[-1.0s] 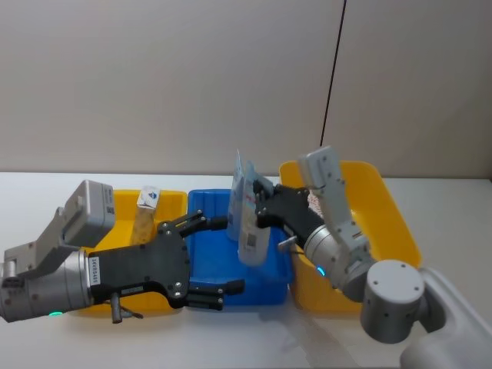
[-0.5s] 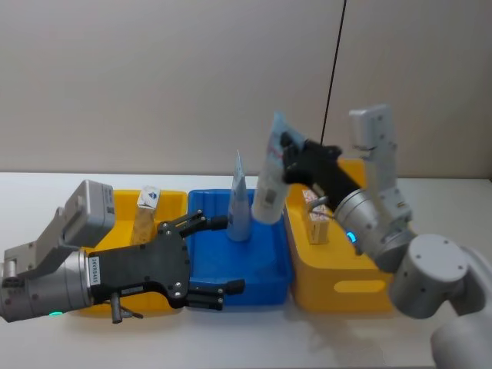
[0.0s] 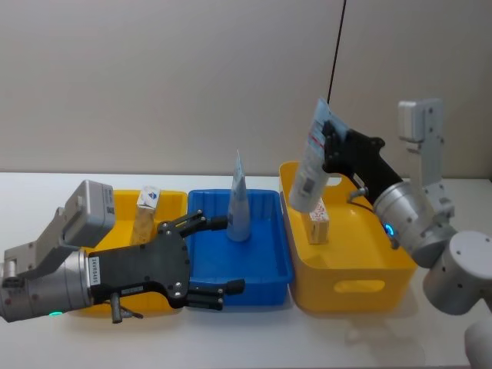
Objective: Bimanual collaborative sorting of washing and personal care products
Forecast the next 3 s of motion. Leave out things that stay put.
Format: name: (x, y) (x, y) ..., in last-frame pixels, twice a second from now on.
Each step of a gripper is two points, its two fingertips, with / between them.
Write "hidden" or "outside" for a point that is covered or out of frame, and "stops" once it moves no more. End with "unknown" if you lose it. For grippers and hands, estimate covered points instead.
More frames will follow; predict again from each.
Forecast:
light blue tube with white cap: (315, 159) (325, 189) (344, 224) (371, 262) (345, 261) (351, 261) (351, 261)
robot's right gripper: (328, 124)/(330, 123) (333, 158)/(335, 158) (341, 175)/(342, 174) (337, 184)/(357, 177) (331, 166)/(371, 153) (323, 142)/(367, 127) (309, 181)/(349, 160)

